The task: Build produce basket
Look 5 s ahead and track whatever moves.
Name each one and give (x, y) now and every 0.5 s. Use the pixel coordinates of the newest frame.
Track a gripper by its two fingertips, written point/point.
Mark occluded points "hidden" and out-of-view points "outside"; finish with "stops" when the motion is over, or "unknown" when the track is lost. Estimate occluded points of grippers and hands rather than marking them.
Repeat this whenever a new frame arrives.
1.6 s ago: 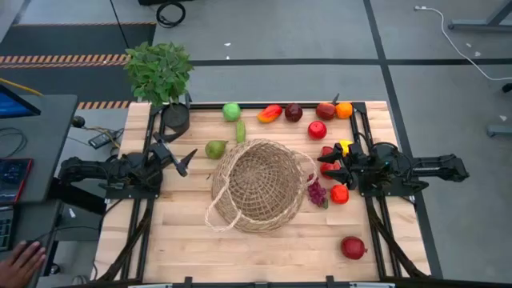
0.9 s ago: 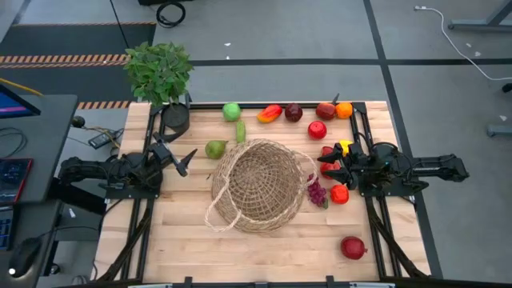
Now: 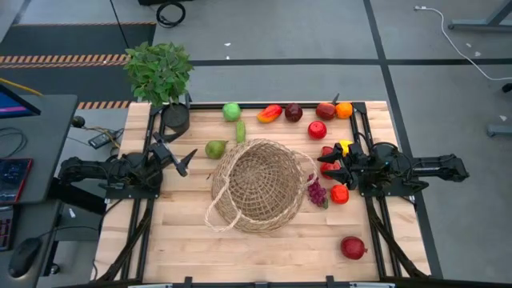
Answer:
robot's right gripper: (322, 171)/(317, 159) (322, 171)/(317, 159) (322, 171)/(317, 159) (322, 171)/(317, 159) (322, 171)/(317, 159) (322, 160)/(319, 149) (325, 131)/(330, 126) (318, 139)/(322, 132) (332, 133)/(328, 122) (335, 126)/(337, 114) (337, 131)/(342, 122)

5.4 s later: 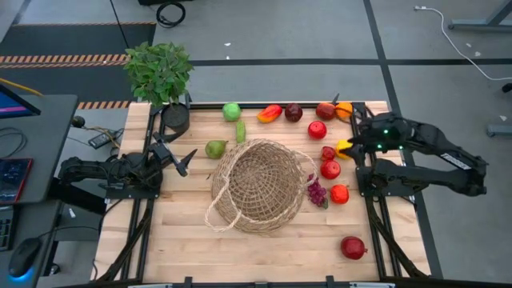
yellow bell pepper: (345, 150) (345, 150) (345, 150) (345, 150) (345, 150) (345, 148) (343, 145) (338, 138) (318, 113) (307, 101) (282, 128)
robot's right gripper: (338, 152)/(345, 143) (334, 159)/(345, 148) (329, 161)/(340, 149) (336, 151)/(346, 137) (341, 154)/(348, 138) (342, 158)/(349, 143) (342, 156)/(348, 145) (333, 145)/(340, 134) (312, 118)/(320, 109) (307, 106)/(304, 98) (283, 137)/(278, 125)

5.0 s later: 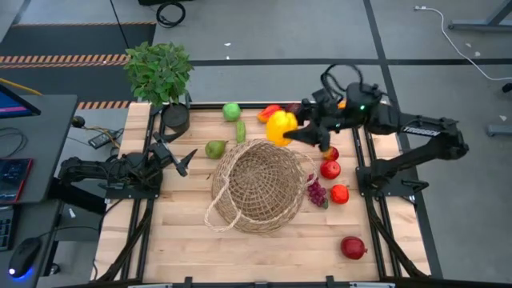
yellow bell pepper: (282, 128) (270, 143) (263, 147) (266, 146) (268, 132) (267, 120) (263, 127) (261, 135) (261, 145) (262, 154) (252, 170)
robot's right gripper: (283, 137)/(278, 125) (269, 155)/(270, 139) (266, 151)/(262, 138) (272, 150)/(262, 139) (281, 140)/(266, 133) (272, 110)/(260, 108) (274, 129)/(261, 111) (264, 147)/(257, 123) (264, 153)/(259, 132) (265, 166)/(258, 146) (252, 183)/(246, 164)

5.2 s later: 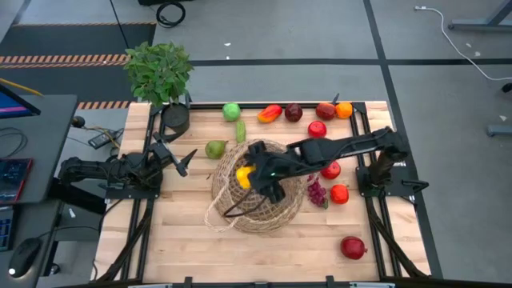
yellow bell pepper: (248, 177) hidden (261, 190) (262, 197) stops
robot's right gripper: (253, 187)/(246, 169) (263, 194)/(259, 177) (269, 197)/(265, 181) (271, 197)/(266, 177) (266, 158)/(267, 136) (292, 123)/(300, 105) (303, 125)/(313, 112) (303, 125)/(318, 117) (308, 121)/(323, 112) (308, 117)/(323, 108) (309, 127)/(324, 119)

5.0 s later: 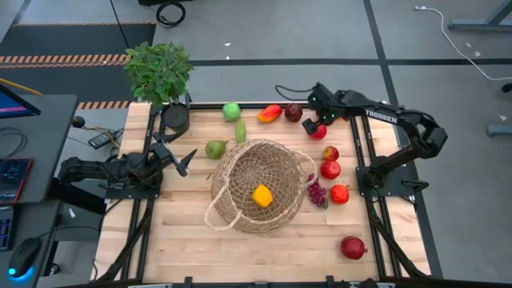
bright red apple: (317, 130) (317, 130) (318, 131) (314, 130) (294, 121) (275, 96) (282, 100) (276, 122) (256, 142) (256, 160) (256, 177)
robot's right gripper: (309, 127)/(324, 119) (307, 128)/(322, 121) (309, 133)/(324, 126) (308, 133)/(322, 127) (285, 122)/(295, 119) (272, 83)/(270, 86) (298, 95)/(277, 89) (300, 121)/(275, 113) (258, 150)/(251, 135) (247, 178)/(246, 158) (245, 198)/(248, 176)

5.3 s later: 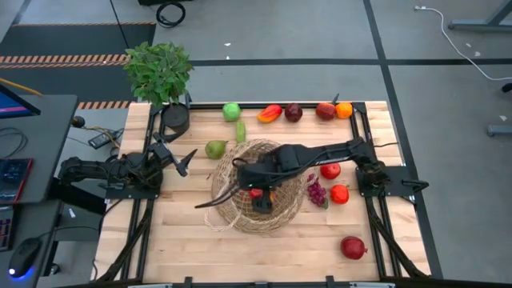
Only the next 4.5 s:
bright red apple: (256, 188) (272, 195) (266, 190) hidden hidden hidden (257, 182) stops
robot's right gripper: (256, 201)/(259, 181) (266, 205)/(271, 186) (260, 197)/(265, 178) (253, 186)/(260, 168) (251, 186)/(258, 168) (248, 189)/(256, 169) (242, 173)/(250, 152) (260, 138)/(270, 118) (279, 115)/(291, 97) (303, 126)/(319, 117)

